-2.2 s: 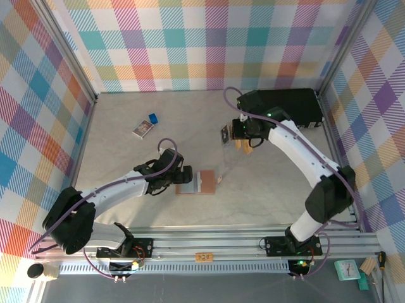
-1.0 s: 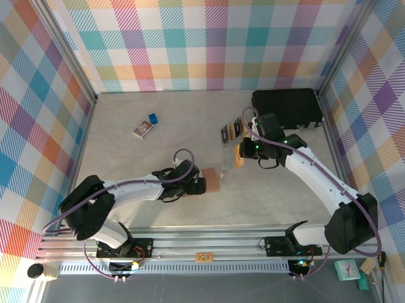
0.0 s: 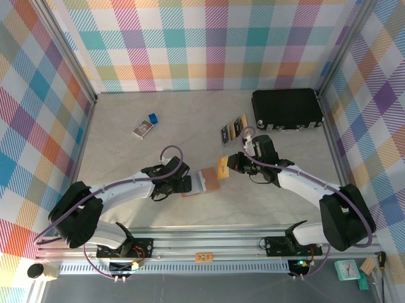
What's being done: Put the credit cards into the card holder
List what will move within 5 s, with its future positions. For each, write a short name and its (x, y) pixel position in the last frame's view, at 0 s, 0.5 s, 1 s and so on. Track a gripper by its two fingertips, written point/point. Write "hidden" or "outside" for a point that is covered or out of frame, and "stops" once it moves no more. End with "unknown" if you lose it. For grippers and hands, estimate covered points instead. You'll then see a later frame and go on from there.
gold credit card: (223, 168) (218, 168) (213, 174) (206, 177) (202, 176) (201, 176) (200, 175) (199, 176) (196, 177) stops
robot's left gripper: (163, 185)/(185, 184) (167, 186)/(189, 185) (164, 187)/(186, 186) (160, 187)/(182, 187) (158, 188)/(180, 188) (159, 187)/(181, 186) (159, 183)/(182, 183) (155, 187)/(178, 186) stops
robot's right gripper: (226, 163)/(226, 163) (220, 163)/(221, 163) (214, 169)/(214, 169) (208, 172)/(208, 172) (204, 171)/(205, 171) (202, 171)/(203, 171) (202, 170)/(202, 170) (200, 171)/(201, 171) (198, 171)/(198, 171) stops

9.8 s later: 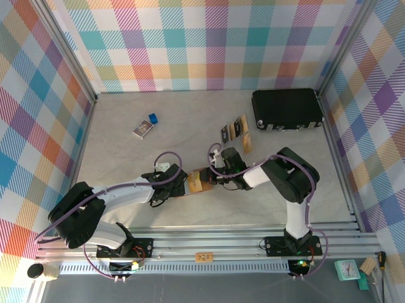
brown leather card holder: (193, 182) (194, 182) (201, 182) stops
gold credit card: (195, 182) (196, 182) (203, 181) (206, 181) (205, 182) (205, 182) (204, 180) stops
robot's right gripper: (197, 178)/(198, 178) (193, 175)/(200, 177) (198, 174)/(209, 176) (206, 171)/(217, 172) (211, 191)/(213, 191) (209, 195)/(209, 195) (204, 191)/(204, 191) (207, 183)/(208, 183) (206, 170)/(211, 170) (204, 171)/(210, 172) (204, 175)/(208, 176)

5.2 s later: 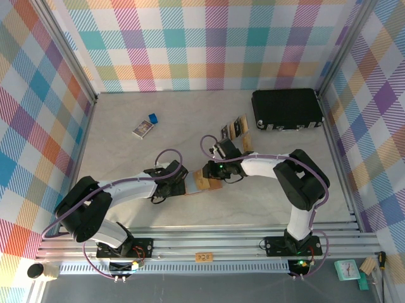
gold credit card: (201, 180) (200, 181) (199, 181) (197, 182) (193, 183) (192, 183) (191, 183) (190, 184) (188, 184) stops
robot's left gripper: (155, 190)/(177, 187) (155, 190)/(177, 187) (155, 191)/(177, 188) (155, 191)/(177, 188) (156, 191)/(177, 188) (156, 190)/(178, 188) (153, 188)/(175, 184) (150, 184)/(172, 178) (161, 185)/(182, 180) (167, 184)/(187, 181) (170, 183)/(191, 181)
robot's right gripper: (203, 176)/(207, 176) (202, 175)/(208, 176) (207, 175)/(208, 175) (203, 177)/(203, 177) (199, 179)/(200, 179) (197, 179)/(198, 179) (200, 165)/(211, 164) (215, 168)/(227, 168) (222, 176)/(222, 176) (221, 178)/(221, 178) (219, 178)/(219, 178)

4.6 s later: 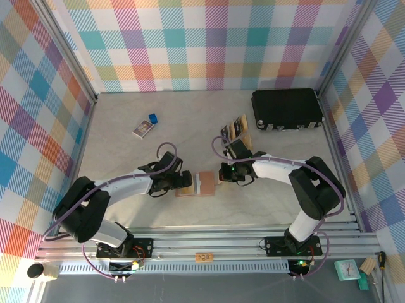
robot's left gripper: (167, 184)/(188, 181) (171, 183)/(192, 181) (176, 182)/(197, 180) (183, 176)/(203, 173) (200, 176)/(219, 172) (200, 179)/(218, 173) (195, 160)/(214, 154) (167, 157)/(186, 149) (164, 166)/(185, 161) (172, 174)/(193, 173) (169, 177)/(190, 177)
robot's right gripper: (220, 178)/(221, 178) (219, 178)/(219, 178) (218, 178)/(219, 178) (217, 179)/(217, 179) (215, 176)/(222, 177) (223, 178)/(233, 179) (221, 181)/(224, 182) (191, 186)/(192, 186) (202, 190)/(202, 190) stops

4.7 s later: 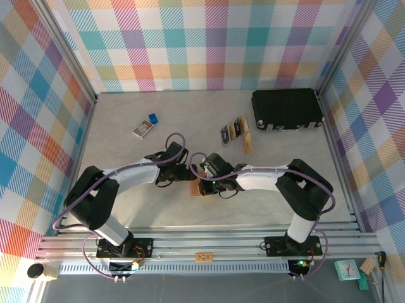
robot's right gripper: (200, 190)/(201, 190) (204, 184)/(209, 183) (213, 176)/(222, 175) (210, 174)/(216, 174) (211, 176)/(215, 175) (213, 177)/(214, 177) (204, 176)/(205, 176) (199, 177)/(199, 177) stops

